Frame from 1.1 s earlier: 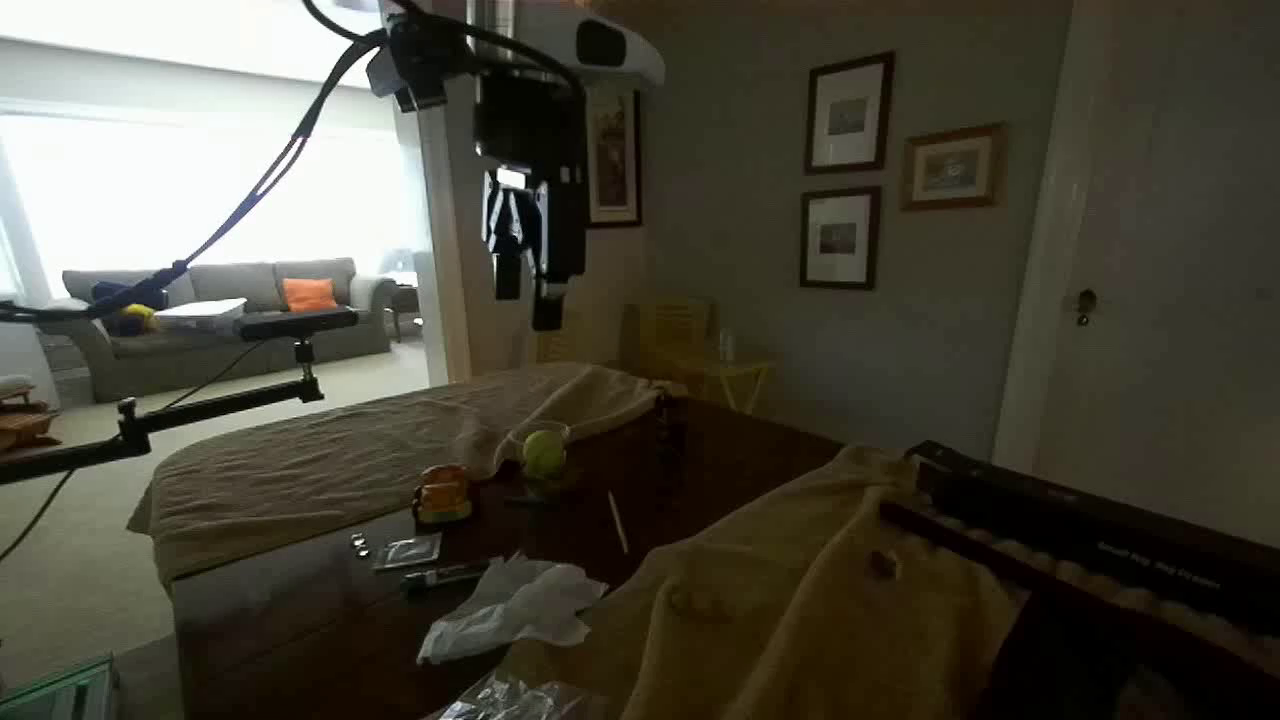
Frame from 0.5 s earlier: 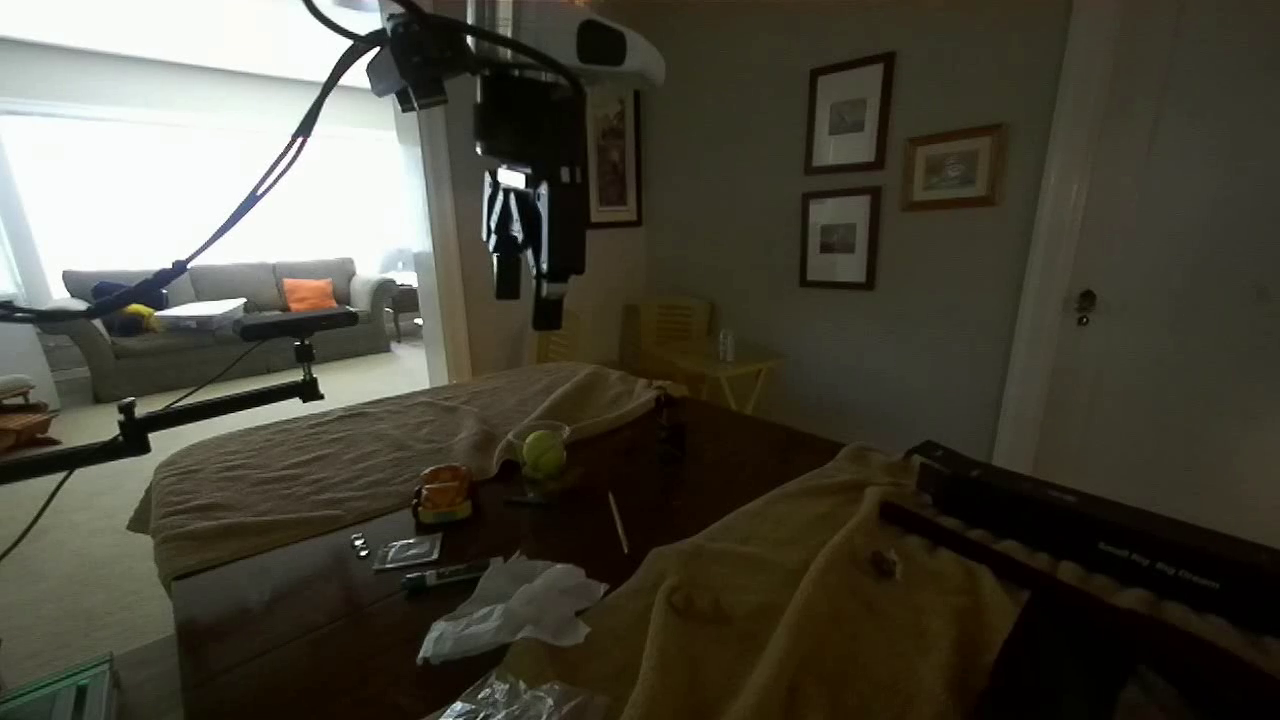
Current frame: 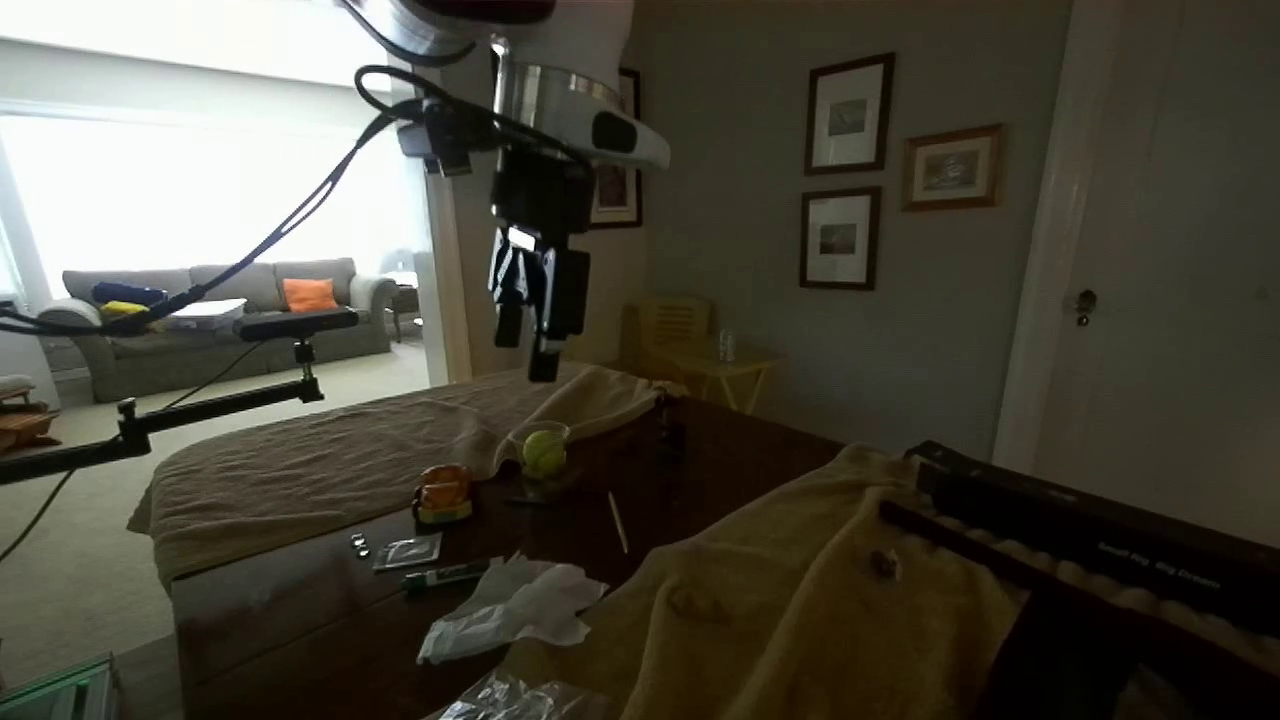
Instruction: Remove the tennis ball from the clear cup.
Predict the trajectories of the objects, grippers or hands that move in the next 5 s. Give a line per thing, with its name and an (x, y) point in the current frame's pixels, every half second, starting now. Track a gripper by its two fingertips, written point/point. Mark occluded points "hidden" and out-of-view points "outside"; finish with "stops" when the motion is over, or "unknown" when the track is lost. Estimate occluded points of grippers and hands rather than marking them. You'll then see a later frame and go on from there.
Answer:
gripper: (542, 379)/(510, 349) (513, 444)/(476, 417) (512, 430)/(470, 410) (540, 408)/(494, 391) (544, 412)/(499, 396) (551, 418)/(506, 405) (561, 417)/(516, 406) (556, 420)/(524, 412) (558, 430)/(523, 420) (558, 440)/(525, 430) (562, 441)/(525, 432)

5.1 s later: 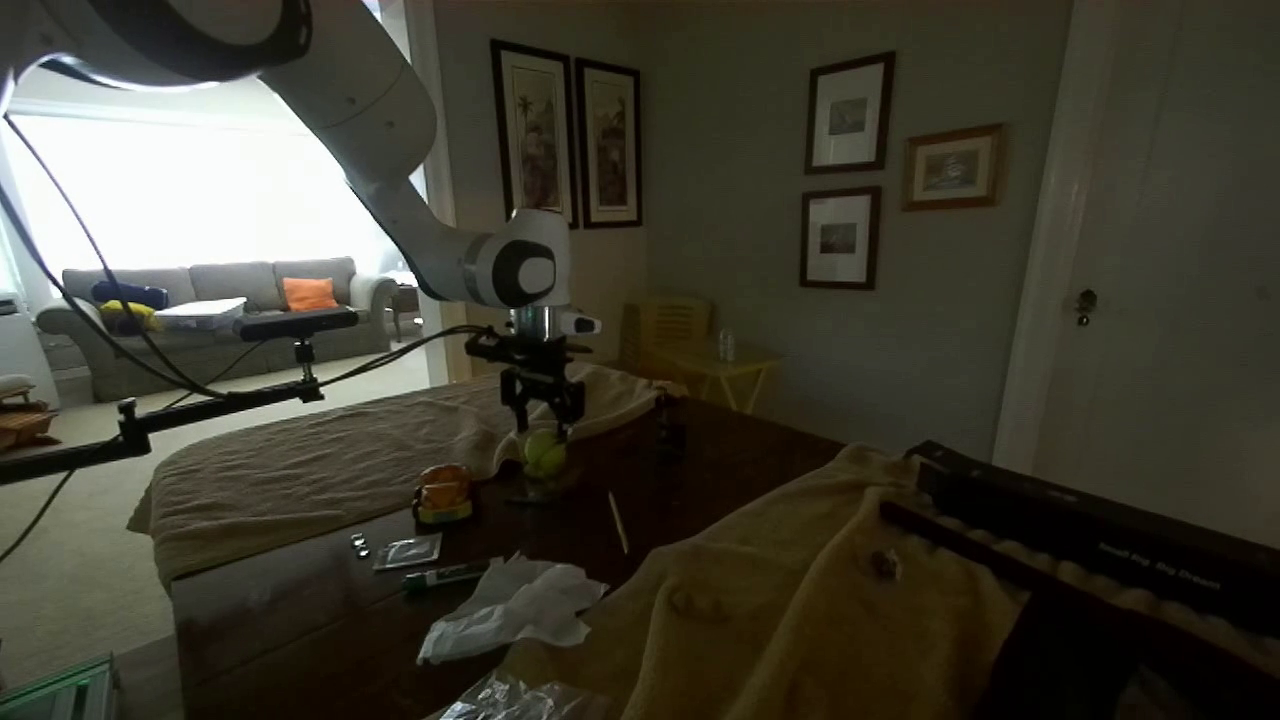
yellow-green tennis ball: (544, 452) (544, 452) (544, 452) (533, 443) (556, 422) (582, 400) (608, 378) (635, 441) (644, 468) (645, 477) (646, 487)
gripper: (562, 441)/(525, 431) (557, 447)/(529, 441) (557, 447)/(529, 441) (547, 436)/(519, 431) (541, 395)/(513, 391) (564, 356)/(537, 353) (622, 373)/(596, 367) (655, 436)/(630, 426) (658, 485)/(634, 473) (658, 490)/(633, 477) (644, 454)/(605, 438)

